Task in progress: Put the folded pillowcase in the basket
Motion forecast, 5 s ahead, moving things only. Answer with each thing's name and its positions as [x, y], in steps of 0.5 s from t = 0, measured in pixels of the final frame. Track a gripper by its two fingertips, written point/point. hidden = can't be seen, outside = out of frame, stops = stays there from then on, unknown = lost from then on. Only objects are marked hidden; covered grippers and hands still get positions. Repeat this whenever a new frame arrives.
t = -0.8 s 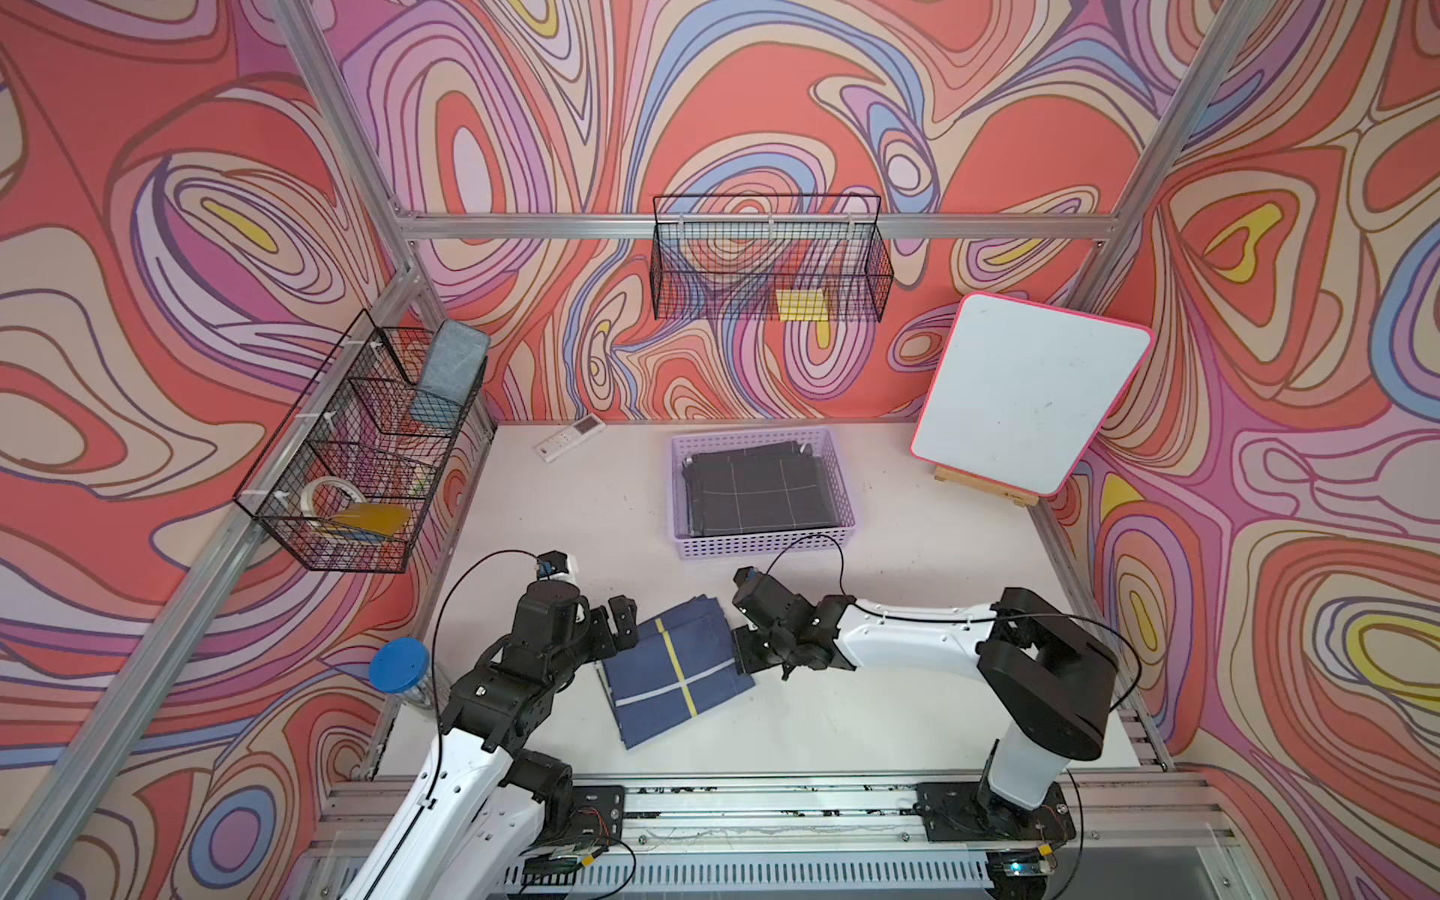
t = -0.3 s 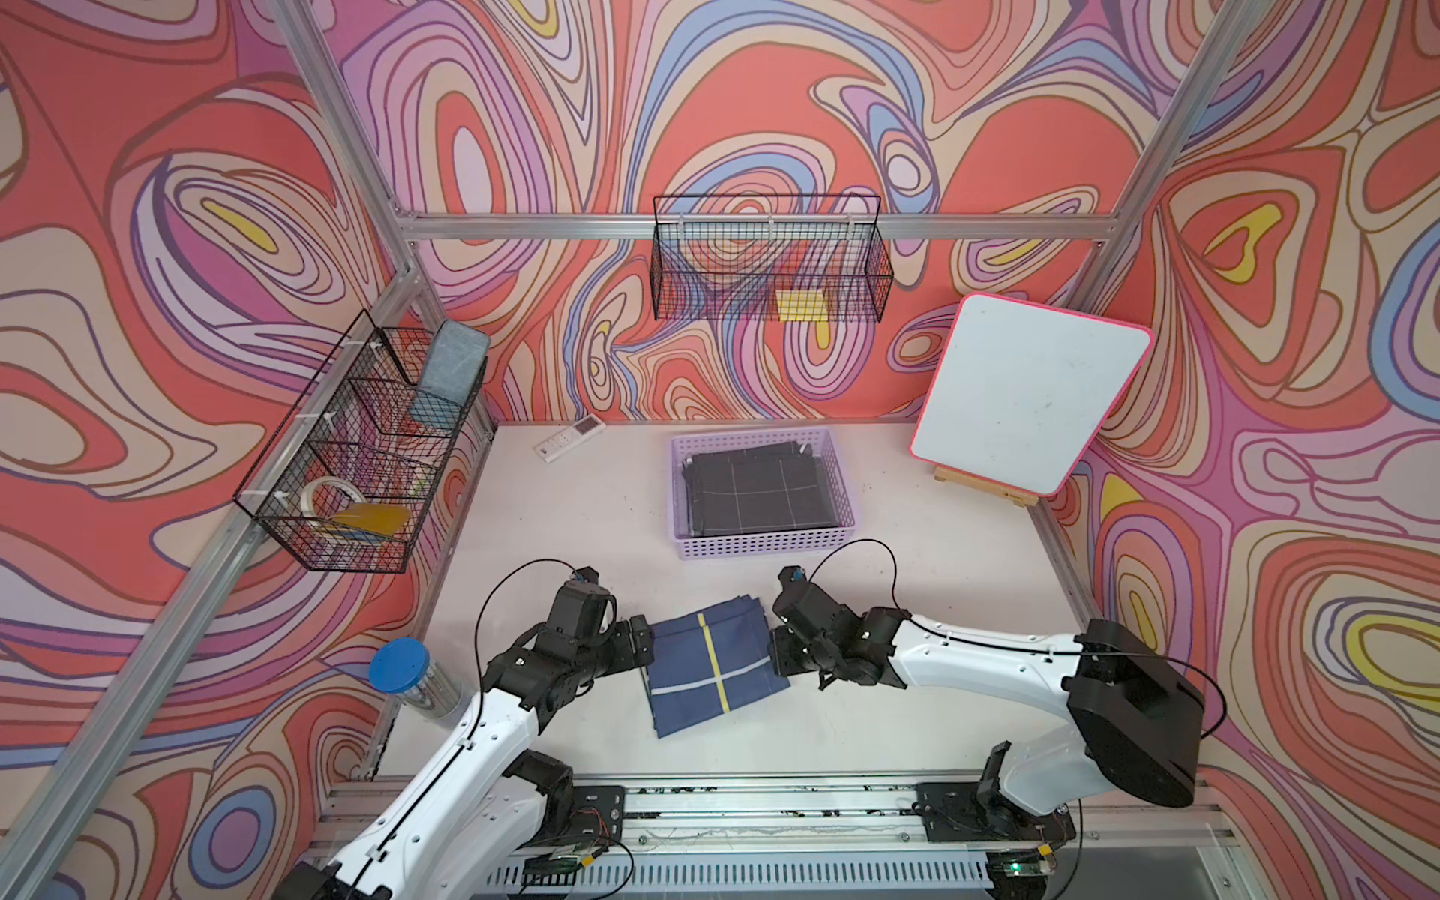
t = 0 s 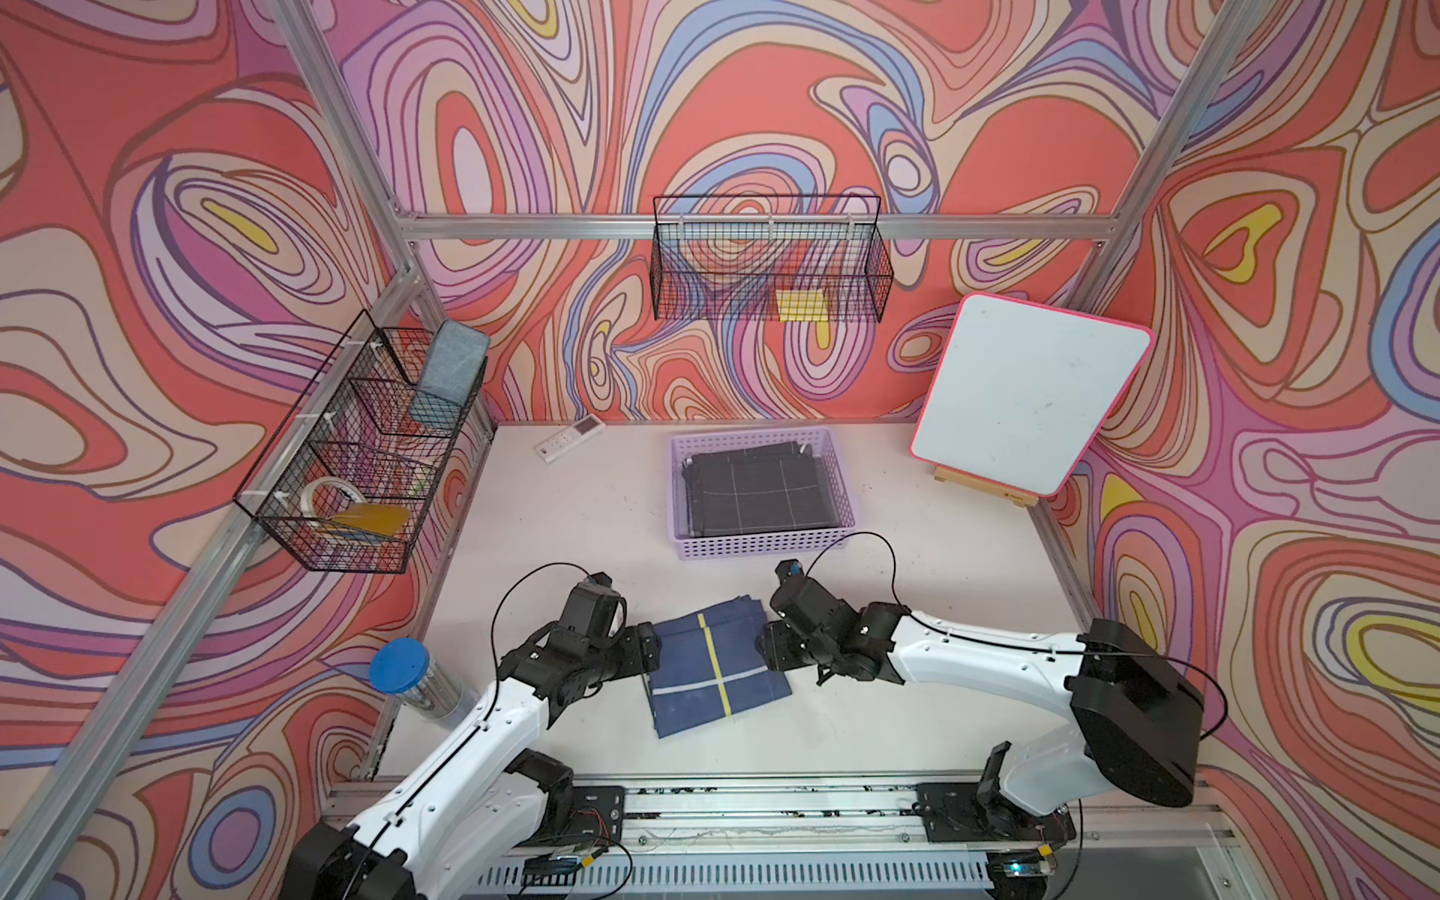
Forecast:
folded navy pillowcase: [713, 664] [713, 664] [713, 664] [720, 664] [722, 664] [722, 664] [722, 660] [723, 627] [744, 553] [759, 502] [760, 481]
robot's left gripper: [616, 654]/[659, 644] [624, 663]/[663, 653] [630, 664]/[666, 655] [650, 656]/[663, 653] [656, 653]/[657, 653] [655, 654]/[656, 653] [656, 650]/[657, 650] [658, 617]/[659, 617] [683, 530]/[684, 530] [708, 474]/[709, 474] [706, 451]/[706, 450]
robot's right gripper: [759, 643]/[787, 637] [751, 629]/[777, 623] [751, 630]/[775, 624] [750, 625]/[774, 620] [756, 622]/[780, 619] [750, 623]/[766, 621] [758, 625]/[759, 625] [761, 594]/[763, 594] [787, 524]/[788, 524] [811, 469]/[813, 469] [801, 449]/[802, 449]

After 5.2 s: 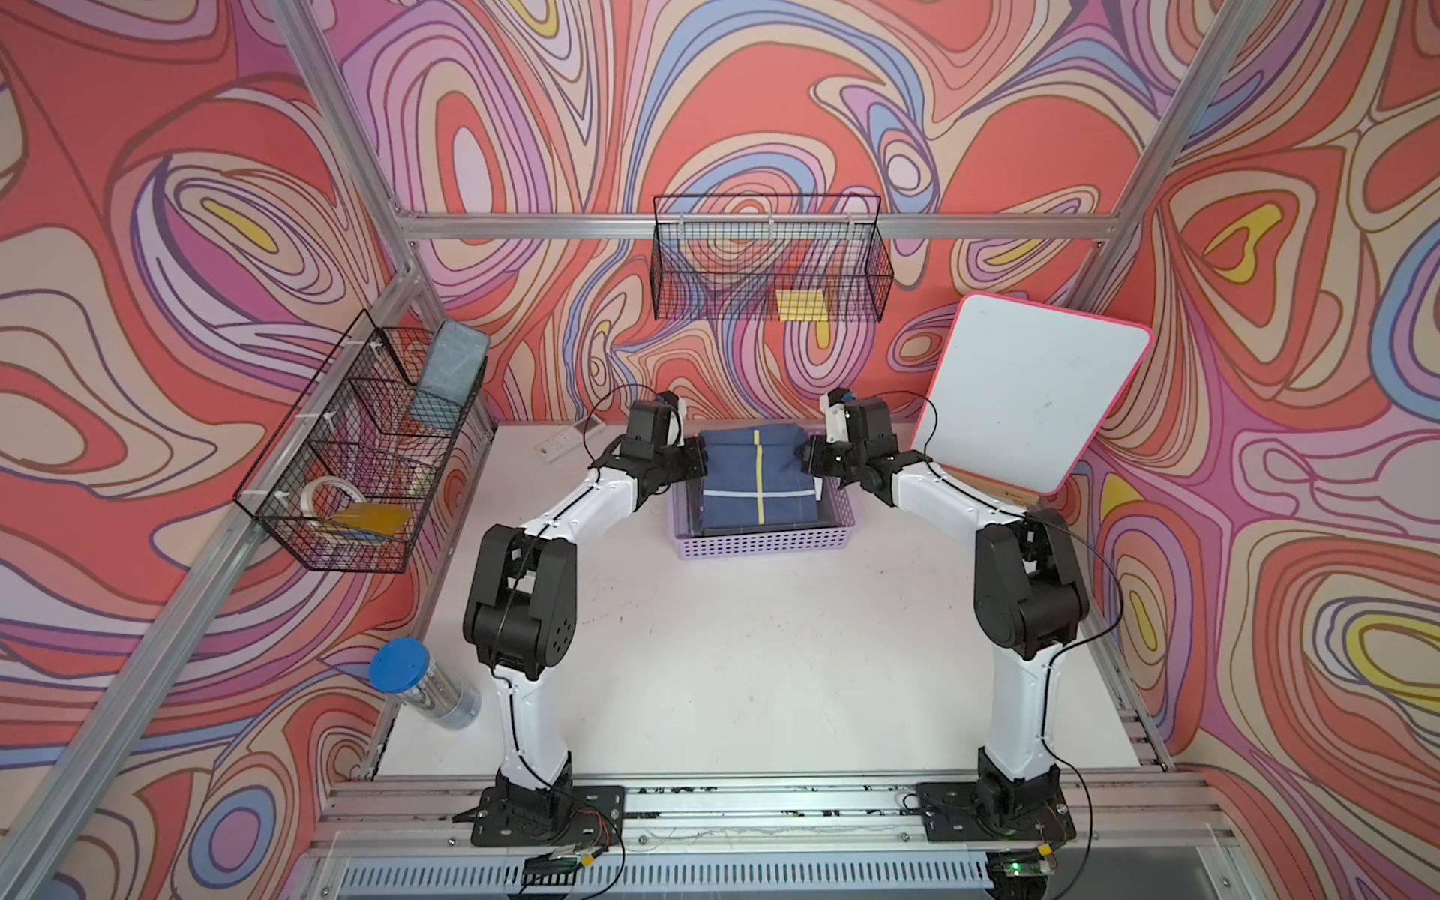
robot's left gripper: [707, 456]/[707, 456] [694, 464]/[720, 457] [661, 450]/[707, 440] [619, 500]/[672, 501] [573, 545]/[632, 549] [543, 550]/[601, 550] [558, 546]/[611, 546] stops
robot's right gripper: [799, 450]/[800, 451] [793, 456]/[809, 459] [806, 436]/[845, 444] [854, 478]/[901, 480] [903, 504]/[962, 509] [910, 520]/[970, 525] [914, 513]/[974, 519] [911, 530]/[966, 535] [919, 516]/[972, 524] [918, 517]/[971, 525] [908, 520]/[961, 523]

